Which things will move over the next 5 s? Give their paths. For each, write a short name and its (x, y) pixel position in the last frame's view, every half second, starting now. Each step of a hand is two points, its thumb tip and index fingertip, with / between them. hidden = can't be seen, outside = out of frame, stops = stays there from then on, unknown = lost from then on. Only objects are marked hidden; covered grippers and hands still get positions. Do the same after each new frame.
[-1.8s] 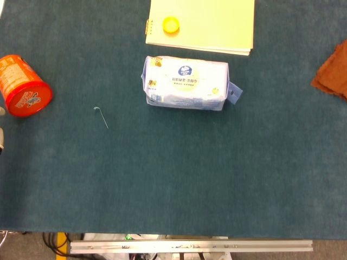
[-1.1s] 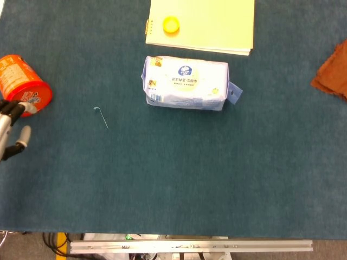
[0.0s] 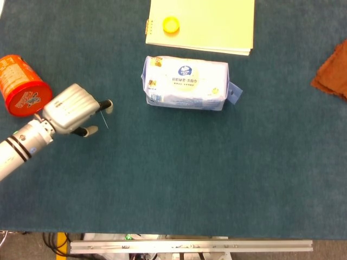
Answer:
left robot hand: (96, 128)/(110, 112) (105, 127)/(114, 116) (110, 128)/(119, 119) (108, 128)/(116, 119) (106, 128)/(115, 118) (106, 127)/(115, 118) (102, 126)/(111, 118) (102, 126)/(109, 119) (105, 125)/(110, 120) (109, 124)/(112, 121) (112, 123)/(114, 120)

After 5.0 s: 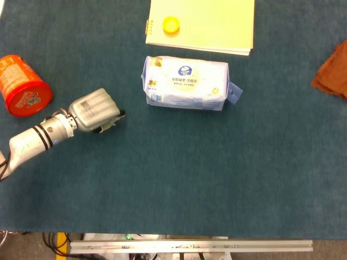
light blue sticky note strip: (108, 118) (106, 113) (105, 106) (143, 98) hidden hidden hidden hidden (178, 83) stops
left robot hand: (112, 123)/(114, 120) (108, 119)/(111, 115) (107, 113)/(110, 108) (146, 103)/(148, 100) (166, 96)/(171, 92) (174, 90)/(179, 88) (177, 87)/(187, 84) (175, 85)/(190, 78) (155, 78)/(170, 65) (97, 76)/(108, 53) (41, 93)/(44, 65)

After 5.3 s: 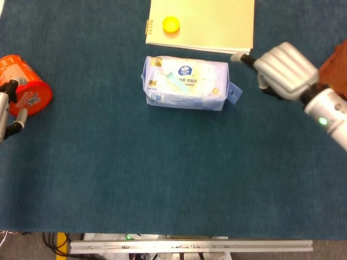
light blue sticky note strip: (178, 83) (178, 83) (178, 83) (178, 83) (176, 82) (175, 81) stops
left robot hand: (24, 109)/(25, 82) (25, 111)/(26, 84) (25, 111)/(25, 84) (23, 111)/(23, 83) (20, 112)/(20, 84) (18, 112)/(17, 84) (15, 111)/(14, 83) (14, 112)/(13, 83) (13, 112)/(11, 83) stops
right robot hand: (260, 74)/(232, 58) (220, 80)/(195, 66) (202, 85)/(178, 73) (195, 85)/(172, 75) (190, 84)/(168, 73) (190, 83)/(169, 73) (189, 81)/(168, 71) (189, 81)/(167, 70) (187, 80)/(166, 70) (185, 81)/(164, 71) (187, 83)/(165, 73)

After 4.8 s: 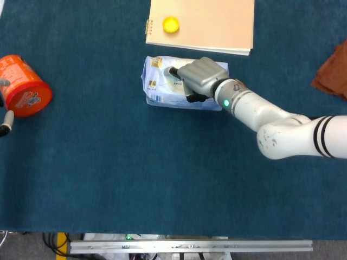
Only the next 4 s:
left robot hand: (11, 112)/(9, 83) (10, 112)/(8, 84) (9, 113)/(7, 85) (7, 113)/(4, 85) (5, 113)/(3, 85) (2, 114)/(0, 86) (3, 111)/(0, 82) (7, 111)/(4, 82) (8, 119)/(4, 90)
right robot hand: (186, 83)/(165, 73) (188, 84)/(166, 73) (188, 84)/(167, 73) (188, 79)/(167, 69) (186, 80)/(165, 70) (191, 79)/(171, 67) (237, 72)/(213, 53) (310, 73)/(295, 50) outside

